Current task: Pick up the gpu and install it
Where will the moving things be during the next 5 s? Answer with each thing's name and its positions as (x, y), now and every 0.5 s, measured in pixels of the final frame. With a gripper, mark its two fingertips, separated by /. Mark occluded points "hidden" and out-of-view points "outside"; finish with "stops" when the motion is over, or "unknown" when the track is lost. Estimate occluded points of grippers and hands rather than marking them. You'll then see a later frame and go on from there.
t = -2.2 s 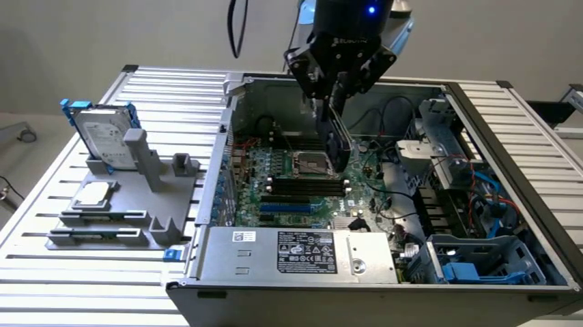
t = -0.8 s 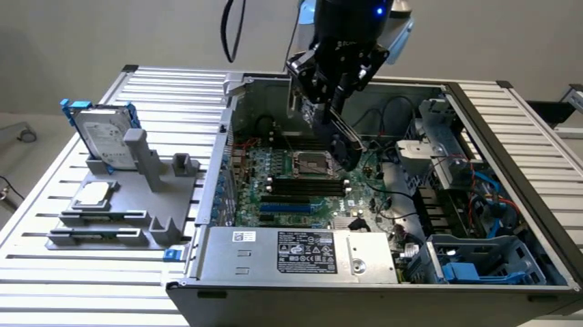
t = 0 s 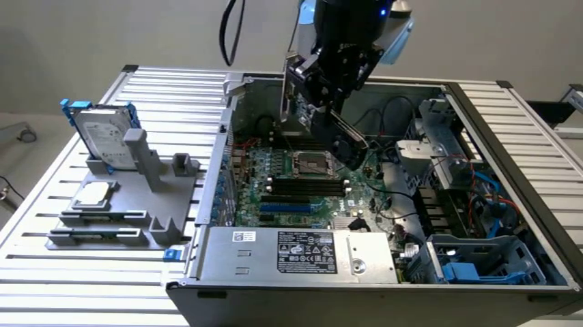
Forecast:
graphics card with black cooler: (327, 130) (326, 130) (324, 130) (323, 130) (322, 131) (321, 134) (320, 136) (319, 138) (318, 141) (314, 145) (310, 150)
gripper: (330, 117)/(321, 121) (329, 118)/(321, 122) (328, 119)/(321, 124) (328, 120)/(322, 126) (327, 122)/(322, 128) (326, 124)/(322, 131) (325, 126)/(322, 133) (324, 128)/(322, 136) (323, 132)/(323, 139) (322, 136)/(322, 144) (314, 141)/(314, 148)

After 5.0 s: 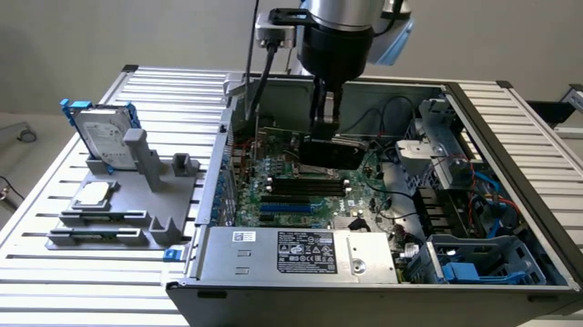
graphics card with black cooler: (310, 150) (307, 154) (304, 157) (301, 161) (298, 165) (296, 169) (295, 173) (293, 178) (292, 182) (290, 185) (289, 186)
gripper: (314, 141)/(314, 148) (306, 145)/(307, 153) (305, 149)/(306, 157) (302, 151)/(303, 159) (300, 156)/(301, 163) (298, 162)/(299, 170) (297, 164)/(298, 172) (295, 169)/(296, 177) (294, 174)/(295, 182) (294, 177)/(294, 185) (293, 179)/(293, 187)

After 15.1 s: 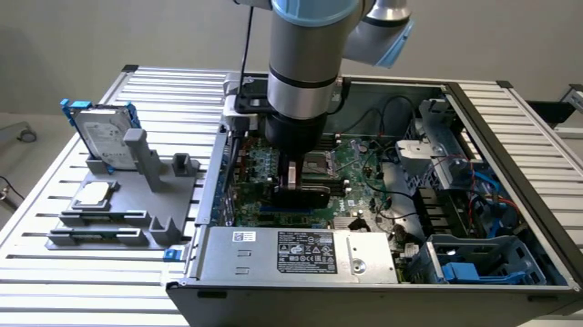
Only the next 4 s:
gripper: (285, 188)/(285, 197) (285, 189)/(285, 197) (285, 188)/(285, 196) (285, 189)/(285, 197) (285, 189)/(285, 198) (285, 185)/(285, 199) (285, 177)/(286, 196) stops

